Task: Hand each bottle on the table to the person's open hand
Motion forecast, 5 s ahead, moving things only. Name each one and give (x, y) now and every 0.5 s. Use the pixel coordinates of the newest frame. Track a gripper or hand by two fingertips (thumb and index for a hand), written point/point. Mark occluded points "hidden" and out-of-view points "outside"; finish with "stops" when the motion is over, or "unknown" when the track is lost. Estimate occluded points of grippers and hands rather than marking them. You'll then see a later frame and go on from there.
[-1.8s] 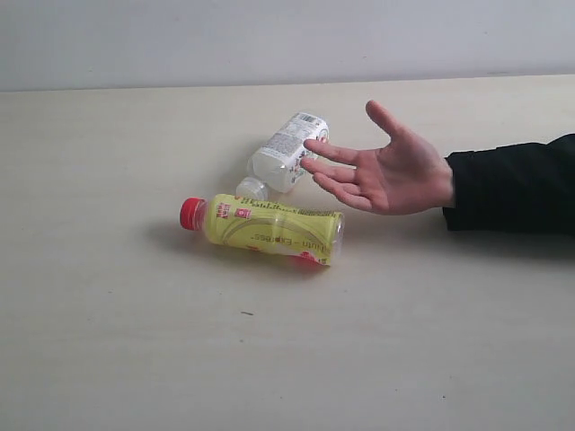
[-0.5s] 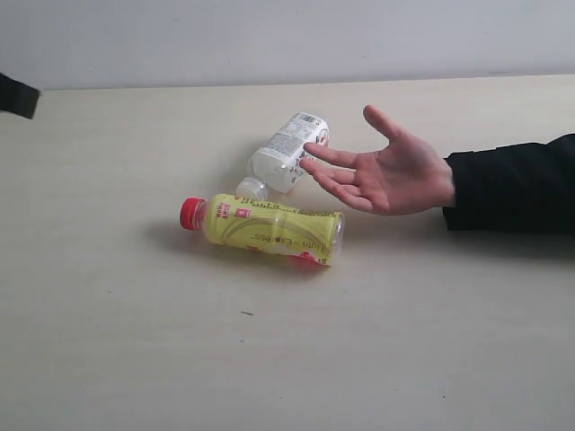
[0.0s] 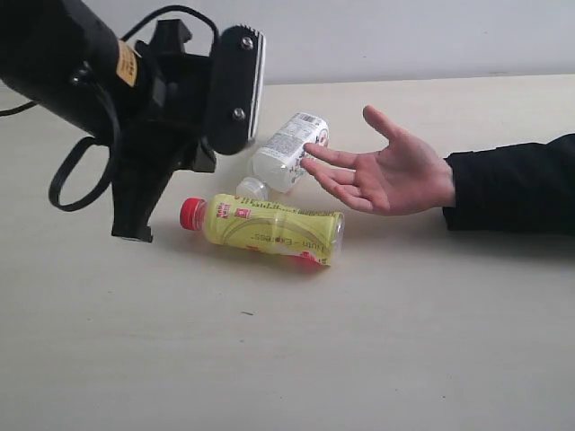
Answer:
yellow bottle with red cap: (265, 229) (265, 229) (265, 229) (265, 229) (265, 229) (265, 229) (263, 234) (259, 240) (286, 219) (319, 191) (362, 169)
person's hand: (367, 110)/(305, 147) (367, 110)/(306, 149) (364, 113)/(306, 151) (364, 113)/(307, 151) (365, 113)/(311, 153) (365, 114)/(316, 157) (365, 115)/(319, 159) (364, 116)/(320, 159) (364, 117)/(318, 159) stops
robot's left gripper: (192, 146)/(192, 146) (236, 183)/(236, 184) (257, 153)/(257, 154) (265, 134)/(254, 180) (263, 166)/(256, 209) (267, 181)/(261, 223) (266, 200)/(261, 241) (264, 208)/(259, 245) (284, 210)/(283, 250) (300, 160)/(329, 200) (355, 122)/(420, 137)

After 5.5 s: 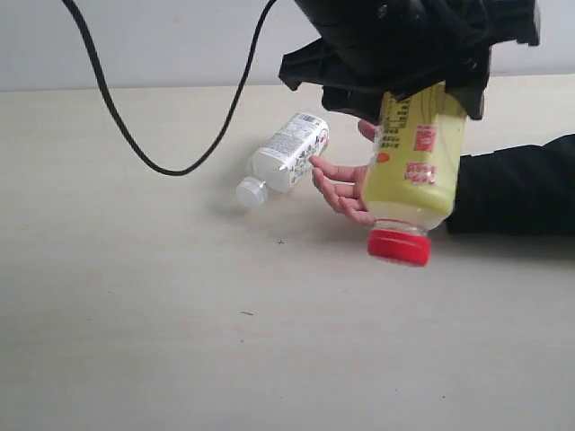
yellow bottle with red cap: (418, 153) (398, 151) (404, 153) (404, 136) (396, 164) (387, 187) (375, 189) (367, 190) (368, 188) (367, 182) (454, 68)
person's hand: (361, 125)/(312, 160) (364, 132)/(312, 167) (364, 134)/(313, 168) (363, 134)/(312, 168) (367, 135)/(312, 167) (371, 137)/(313, 167) (374, 138)/(314, 172) (378, 139)/(315, 179) (379, 139)/(312, 179) (380, 137)/(307, 177) (484, 29)/(416, 74)
robot's left gripper: (366, 86)/(444, 65) (342, 110)/(403, 93) (347, 112)/(409, 96) (345, 100)/(405, 81) (340, 144)/(393, 126) (338, 154)/(390, 136) (318, 159)/(369, 141) (318, 160)/(369, 143) (313, 161)/(376, 142) (312, 124)/(384, 103) (324, 17)/(337, 16)

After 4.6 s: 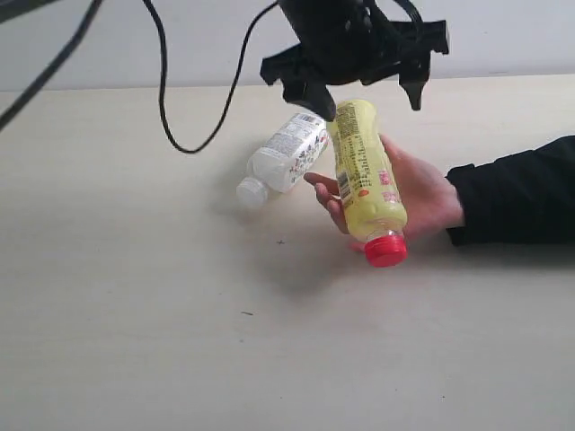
yellow bottle with red cap: (367, 181) (476, 40) hidden hidden hidden hidden hidden hidden hidden hidden hidden
person's hand: (380, 136)/(305, 177) (510, 2)/(444, 48) outside outside outside outside outside outside outside (532, 12)/(504, 19) (430, 75)/(376, 116)
robot's left gripper: (309, 90)/(385, 72) outside outside (9, 131)/(9, 131) (54, 258)/(54, 259) (58, 273)/(59, 274) (52, 262)/(53, 262) (54, 260)/(54, 260) (58, 270)/(59, 270) (46, 246)/(46, 247) outside

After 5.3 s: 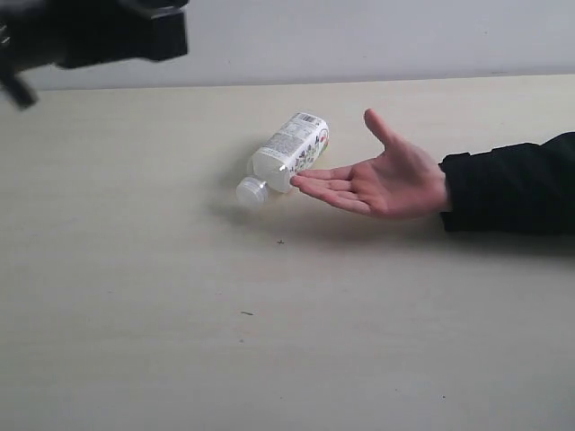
clear bottle with white label: (286, 157) (286, 157) (286, 157) (286, 157) (287, 157) (298, 152) (316, 142) (339, 143) (388, 187) (389, 206) (390, 210)
person's hand: (368, 112)/(298, 173) (372, 114)/(299, 174) (375, 115)/(301, 175) (376, 118)/(302, 176) (377, 119)/(302, 175) (377, 121)/(303, 175) (377, 124)/(303, 175) (379, 129)/(304, 177) (385, 145)/(307, 188) (390, 158)/(310, 204) (392, 162)/(308, 208)
robot's left gripper: outside (130, 44)/(131, 45) (219, 78)/(263, 95) (233, 113)/(281, 135) (240, 131)/(285, 153) (221, 87)/(259, 104) (228, 53)/(278, 58) (310, 130)/(372, 124) (353, 168)/(409, 156) (337, 183)/(390, 174) (325, 189)/(408, 180)

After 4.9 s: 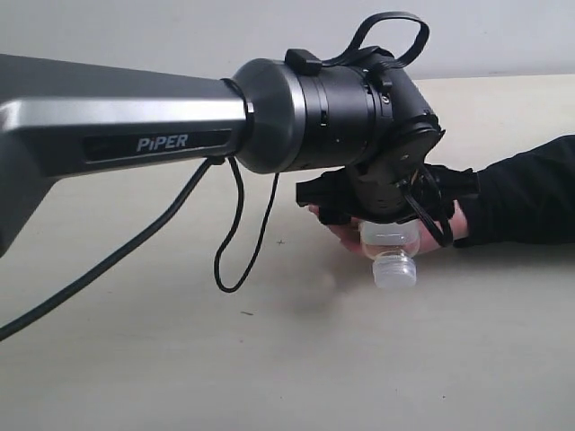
clear bottle with white label: (389, 210) (391, 209) (389, 196) (517, 97) hidden hidden hidden hidden hidden hidden hidden
person's hand: (392, 162)/(309, 207) (392, 163)/(305, 213) (388, 153)/(314, 184) (481, 40)/(428, 63) outside outside outside outside outside outside outside
robot's left gripper: (332, 187)/(399, 178) (324, 187)/(412, 180) (319, 91)/(420, 85) (245, 13)/(246, 13) (181, 137)/(182, 138) (165, 153)/(166, 153) outside outside outside outside outside

